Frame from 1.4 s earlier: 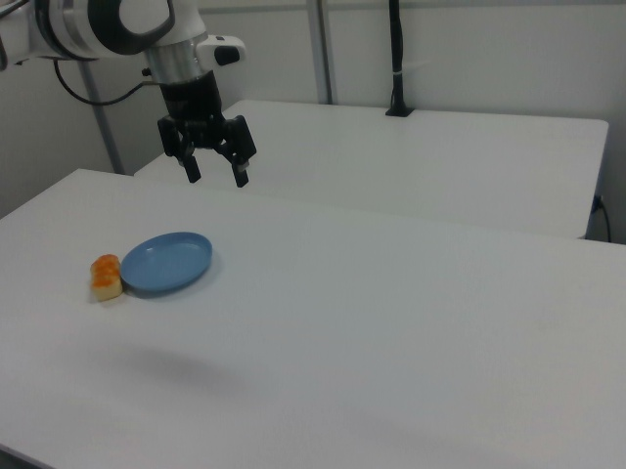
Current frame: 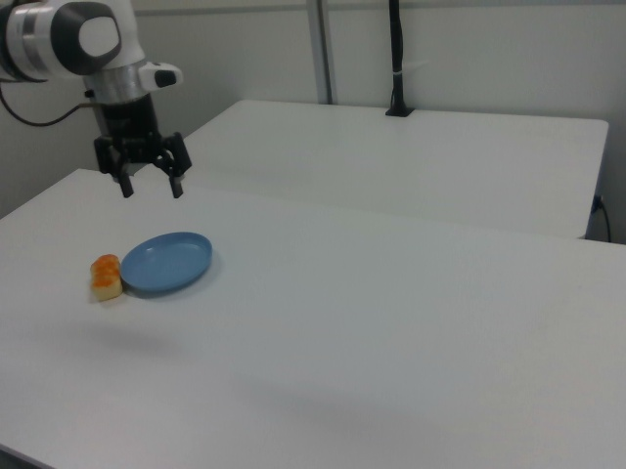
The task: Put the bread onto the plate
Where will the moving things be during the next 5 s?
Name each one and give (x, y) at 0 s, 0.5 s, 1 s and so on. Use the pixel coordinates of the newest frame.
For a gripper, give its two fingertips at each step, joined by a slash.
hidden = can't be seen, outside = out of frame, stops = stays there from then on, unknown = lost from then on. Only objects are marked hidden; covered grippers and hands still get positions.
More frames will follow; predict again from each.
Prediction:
golden bread roll: (106, 278) (106, 278) (106, 278) (104, 274) (99, 263) (94, 253) (110, 245) (154, 244) (157, 250) (161, 256) (164, 262)
gripper: (176, 197)/(131, 197) (141, 224)/(98, 225) (129, 262)/(90, 262) (111, 276)/(75, 275) (104, 282)/(89, 282) (80, 265)/(77, 264) (106, 247)/(104, 247) (147, 251)/(145, 249) (152, 263)/(150, 261) (161, 263)/(146, 251) (175, 226)/(154, 211)

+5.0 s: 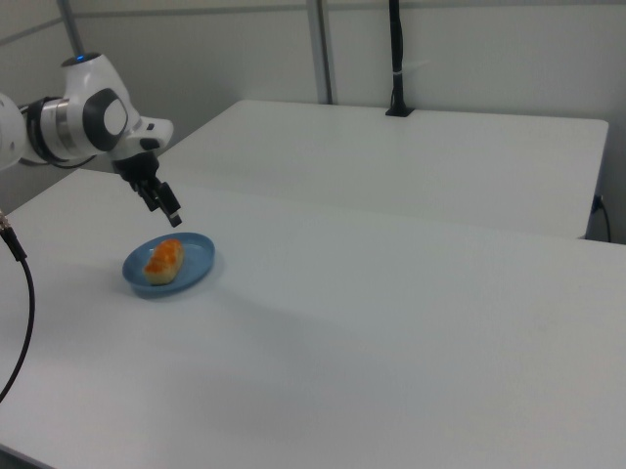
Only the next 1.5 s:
gripper: (176, 225)/(155, 211) (222, 206)/(189, 202) (238, 187)/(198, 182) (235, 192)/(196, 187)

